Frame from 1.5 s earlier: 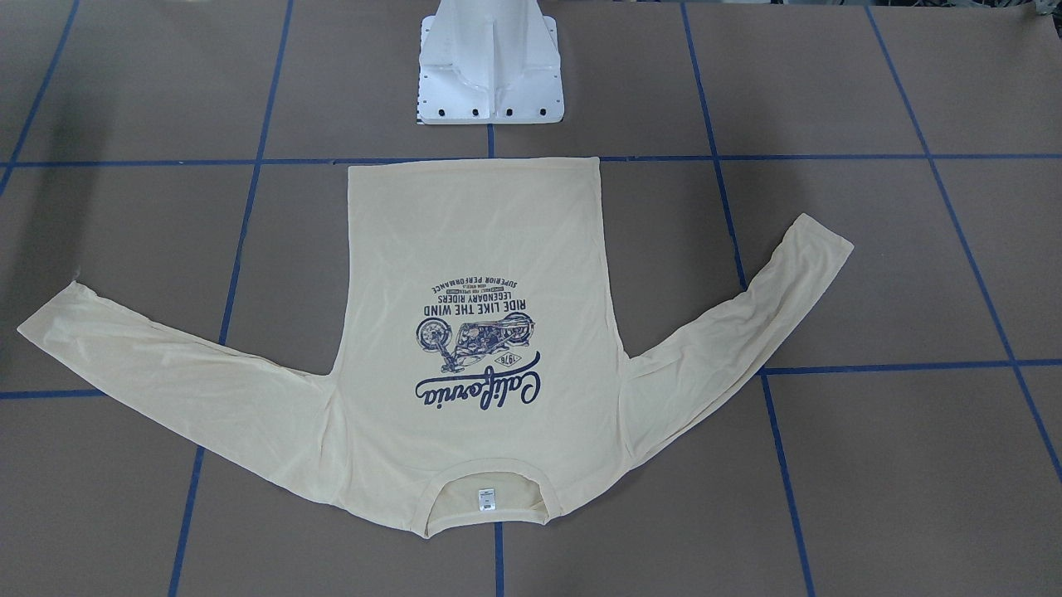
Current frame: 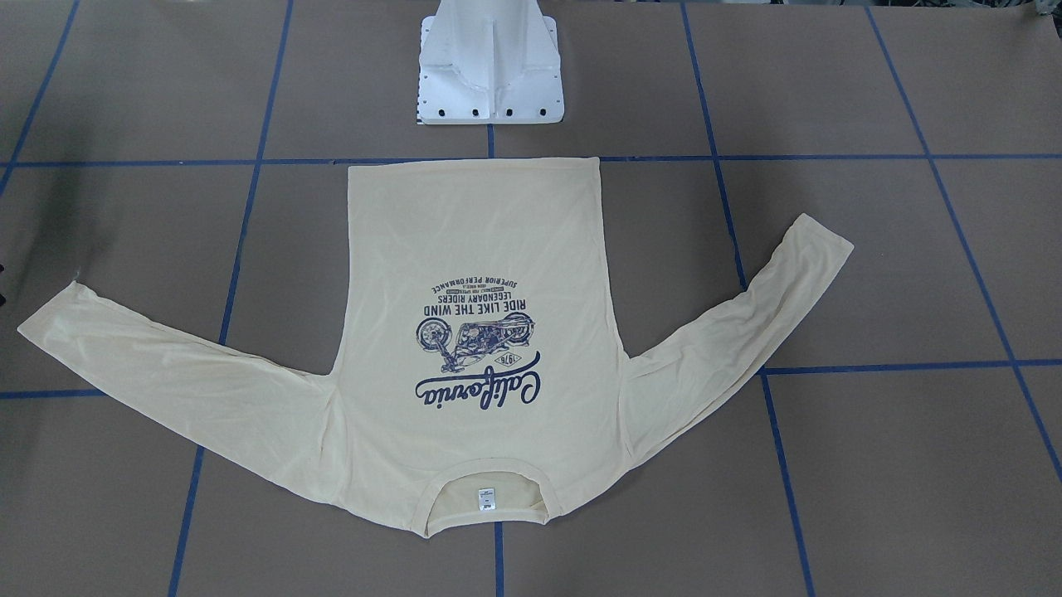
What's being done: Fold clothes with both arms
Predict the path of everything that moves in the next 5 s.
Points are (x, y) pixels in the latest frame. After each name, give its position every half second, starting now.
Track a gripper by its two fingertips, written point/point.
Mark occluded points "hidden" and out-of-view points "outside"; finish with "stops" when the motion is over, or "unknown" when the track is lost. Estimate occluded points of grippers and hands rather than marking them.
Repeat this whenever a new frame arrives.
cream long-sleeve printed shirt: (466, 350) (466, 350) (466, 350) (466, 350) (466, 350) (466, 350) (468, 350) (472, 350) (487, 348) (502, 346) (514, 345)
robot's right gripper: outside (47, 339)/(2, 342) (48, 327)/(8, 329) (46, 325)/(11, 328) (47, 327)/(13, 329) (37, 332)/(34, 332) (49, 328)/(47, 328) (106, 323)/(104, 323) (320, 346)/(319, 345) (512, 379)/(510, 378) (604, 360)/(602, 359)

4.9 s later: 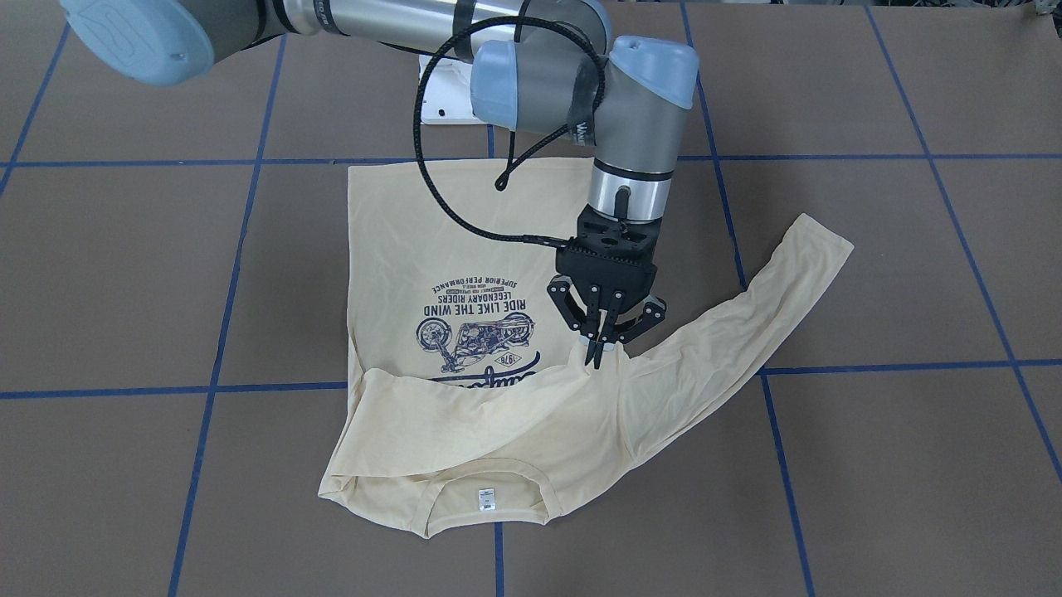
robot's left gripper: outside outside outside (1040, 284)/(965, 252) (915, 275)/(854, 248) (845, 263)/(790, 244) (831, 245)/(779, 228) (825, 234)/(779, 219) (819, 231)/(787, 221) (812, 229)/(799, 225) (802, 220)/(802, 220)
robot's right gripper: (593, 364)/(591, 363) (656, 351)/(622, 340) (662, 354)/(585, 331) (490, 363)/(409, 347) (216, 309)/(128, 310) (27, 267)/outside outside stops

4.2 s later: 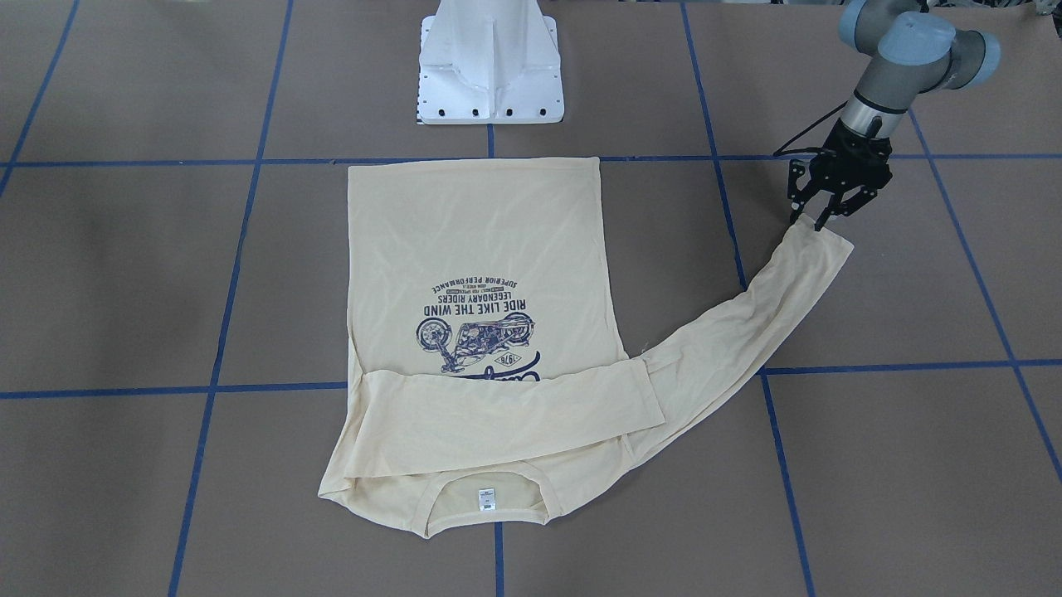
cream long-sleeve printed shirt: (514, 345) (514, 346) (513, 346) (513, 347) (499, 348) (491, 351) stops
robot's left gripper: (818, 230)/(791, 222) (806, 228)/(805, 227) (798, 212)/(798, 212) (801, 249)/(801, 249) (724, 302)/(723, 302) (572, 333)/(572, 333) (421, 347)/(421, 347) (344, 351)/(342, 351) (344, 346)/(272, 335) (406, 328)/(337, 310) (567, 270)/(506, 244)
robot's right gripper: outside outside outside outside outside outside outside outside outside (20, 252)/outside (142, 228)/(70, 235)

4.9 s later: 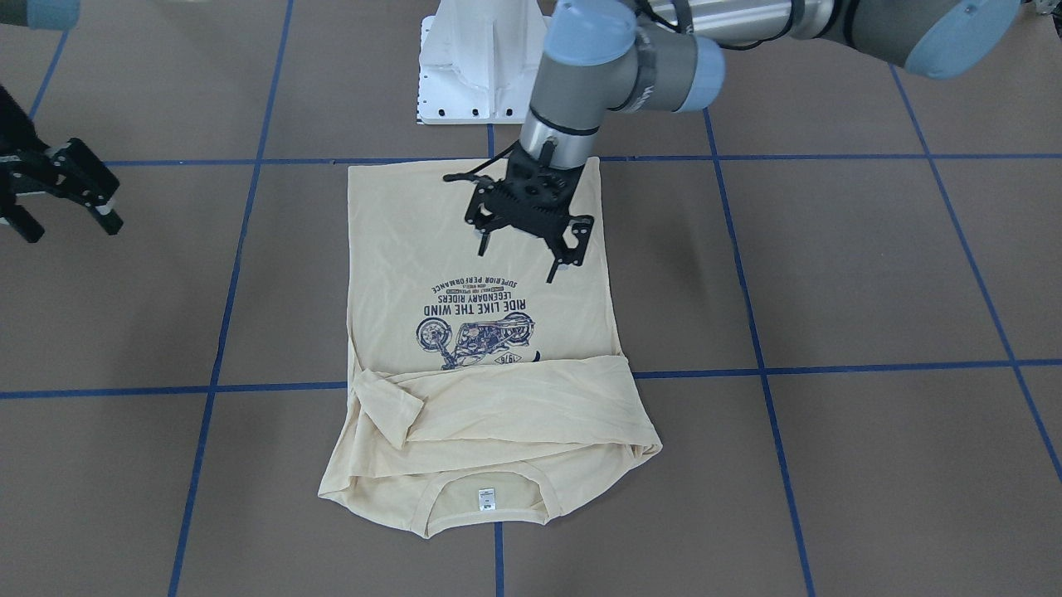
robot's left gripper: (541, 282)/(479, 257) (664, 227)/(605, 206) (643, 185)/(592, 175) (619, 171)/(581, 167) (607, 170)/(585, 167) (604, 165)/(583, 163) (603, 165)/(584, 163) (601, 165)/(586, 164) (595, 164)/(594, 164) (590, 161)/(590, 160) (583, 156)/(582, 156)
robot's right gripper: (113, 233)/(40, 241) (264, 201)/(202, 203) (330, 176)/(274, 176) (343, 168)/(289, 168) (345, 167)/(291, 167) (346, 166)/(292, 166) (346, 166)/(292, 166) (346, 166)/(292, 166) (348, 165)/(294, 165) (357, 163)/(307, 162) (369, 173)/(330, 172)

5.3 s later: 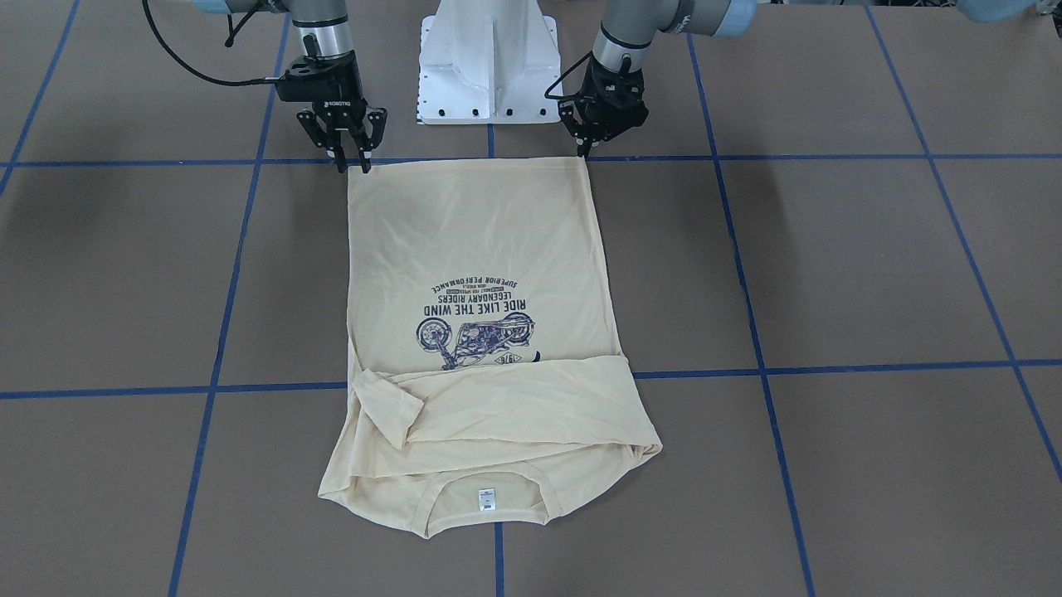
cream long-sleeve printed shirt: (483, 350) (483, 350) (483, 350) (483, 350) (483, 350) (483, 350) (485, 330) (492, 255) (496, 243) (499, 268) (501, 284)
robot's left gripper: (582, 156)/(581, 156) (582, 156)/(581, 156) (582, 156)/(581, 156) (582, 154)/(582, 153) (583, 152)/(582, 152) (583, 152)/(582, 152) (579, 145)/(579, 145) (584, 46)/(583, 45) (595, 9)/(594, 9) (605, 111)/(605, 111) (640, 175)/(639, 175)
robot's right gripper: (369, 172)/(342, 172) (362, 177)/(341, 176) (360, 179)/(339, 178) (361, 177)/(343, 176) (362, 177)/(345, 176) (358, 176)/(353, 176) (362, 162)/(362, 162) (363, 85)/(363, 85) (361, 46)/(360, 46) (382, 149)/(381, 149) (359, 196)/(359, 196)

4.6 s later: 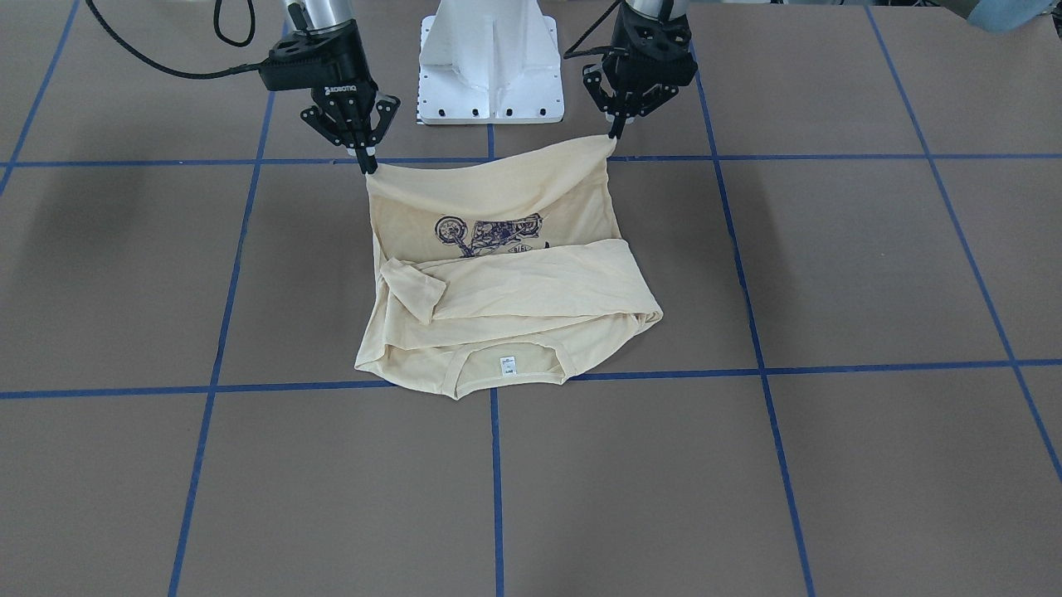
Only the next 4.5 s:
cream long-sleeve printed shirt: (499, 275) (501, 287) (502, 293) (503, 298) stops
robot's left gripper: (613, 135)/(613, 135) (645, 196)/(644, 196) (655, 292)/(654, 292) (651, 354)/(650, 354) (660, 350)/(641, 348) (690, 284)/(633, 272) (645, 240)/(594, 227) (626, 231)/(586, 221) (620, 231)/(586, 222) (602, 225)/(600, 224)
robot's right gripper: (373, 171)/(373, 171) (358, 208)/(358, 208) (364, 303)/(363, 303) (356, 358)/(355, 358) (361, 368)/(341, 365) (358, 345)/(293, 343) (346, 340)/(280, 340) stops

